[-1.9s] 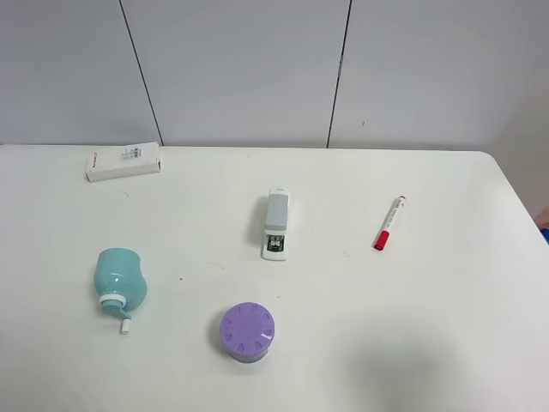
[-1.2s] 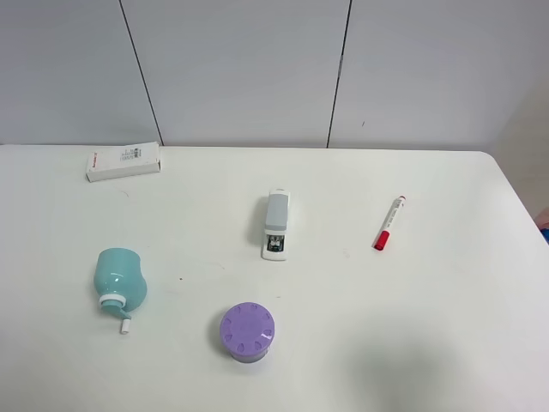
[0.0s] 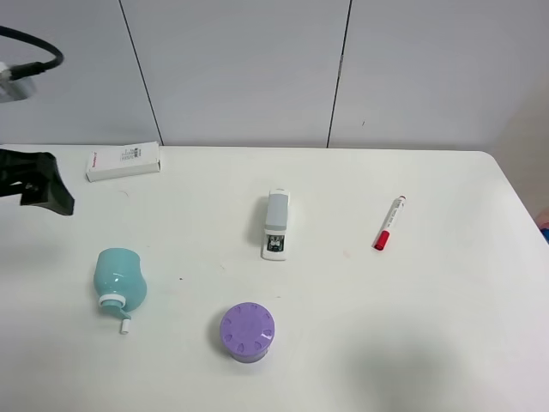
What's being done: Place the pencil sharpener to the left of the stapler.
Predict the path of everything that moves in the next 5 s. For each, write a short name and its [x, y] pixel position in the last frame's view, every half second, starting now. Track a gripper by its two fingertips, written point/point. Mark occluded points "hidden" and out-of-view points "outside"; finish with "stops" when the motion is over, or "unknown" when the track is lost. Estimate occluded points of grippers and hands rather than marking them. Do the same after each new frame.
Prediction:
teal crank pencil sharpener: [120, 283] [120, 283] [120, 283] [120, 283] [120, 283] [120, 283] [120, 283] [120, 283] [121, 247] [140, 210] [171, 203]
black robot gripper: [0, 221]/[70, 215] [25, 240]/[112, 233] [46, 262]/[128, 256] [62, 271]/[138, 265] [73, 280]/[145, 275] [82, 293]/[150, 286] [87, 298]/[153, 290] [95, 299]/[149, 293] [98, 260]/[147, 255] [117, 219]/[167, 217] [148, 210]/[194, 212]

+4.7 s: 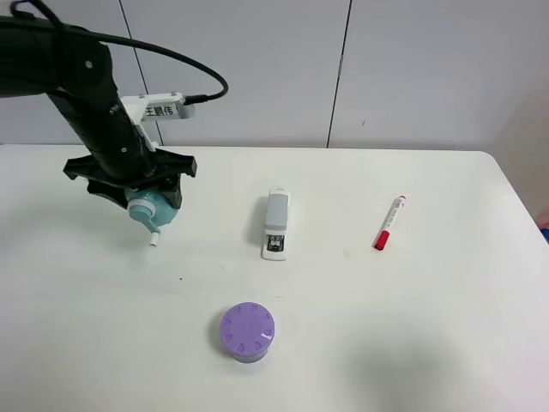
teal crank pencil sharpener: [152, 202] [182, 204] [212, 207] [225, 209] stops
black robot gripper: [128, 209]/[178, 209] [159, 211]/[204, 213] [190, 214]/[230, 218] [204, 217]/[242, 221] [207, 219]/[244, 223] [200, 218]/[248, 229] [151, 178]/[207, 190] outside outside outside outside

